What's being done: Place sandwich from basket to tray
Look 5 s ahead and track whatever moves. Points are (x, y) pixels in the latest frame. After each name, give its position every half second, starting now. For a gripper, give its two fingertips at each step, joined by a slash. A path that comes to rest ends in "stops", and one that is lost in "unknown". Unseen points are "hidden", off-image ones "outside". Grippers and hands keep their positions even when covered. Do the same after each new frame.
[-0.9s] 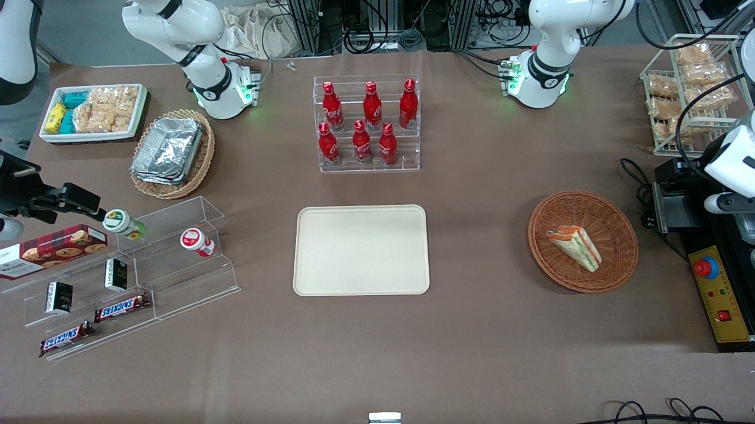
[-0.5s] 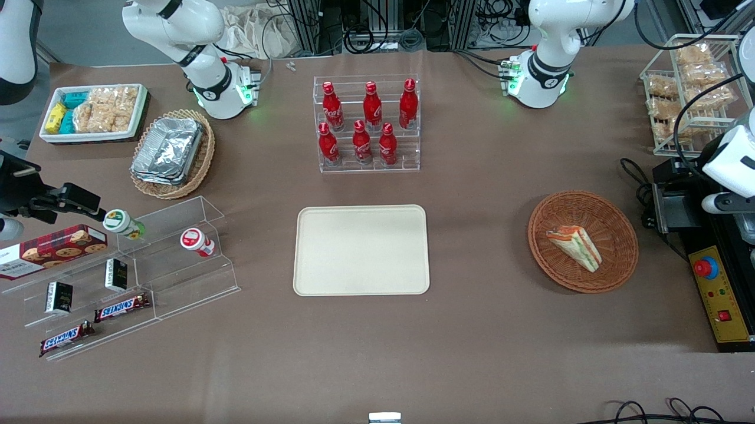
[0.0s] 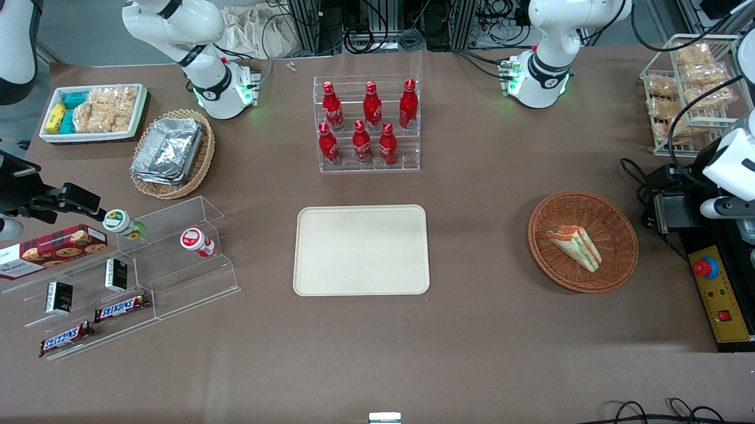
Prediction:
wrapped triangular sandwich: (576, 246) (576, 246) (576, 246) (576, 246) (582, 241) (590, 234) (598, 228) (579, 214) (495, 216) (429, 225) (412, 244)
gripper: (649, 195)/(699, 193) (624, 217)/(666, 212) (597, 236)/(625, 217) (578, 250)/(598, 227) (570, 255)/(589, 232) (573, 250)/(581, 240) (595, 233)/(599, 226) (575, 214)/(580, 210) (484, 200)/(490, 199) (420, 215)/(426, 216) (404, 235)/(410, 235)

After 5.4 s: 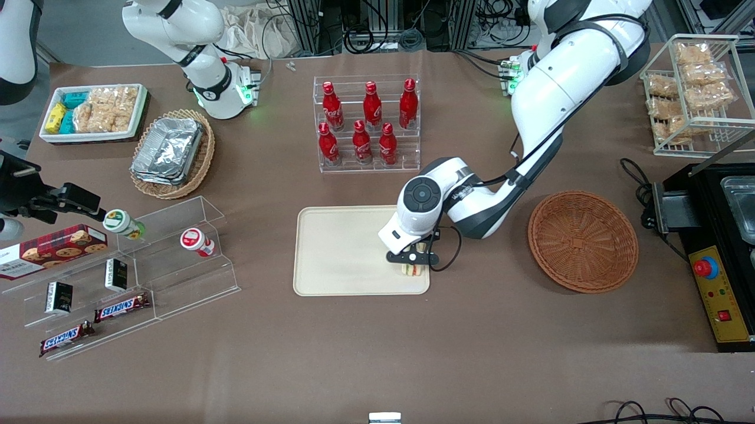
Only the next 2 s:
gripper: (407, 242)/(414, 243) (408, 242)/(439, 241) (486, 223)/(527, 221) (579, 195)/(627, 186) (606, 194)/(654, 182)

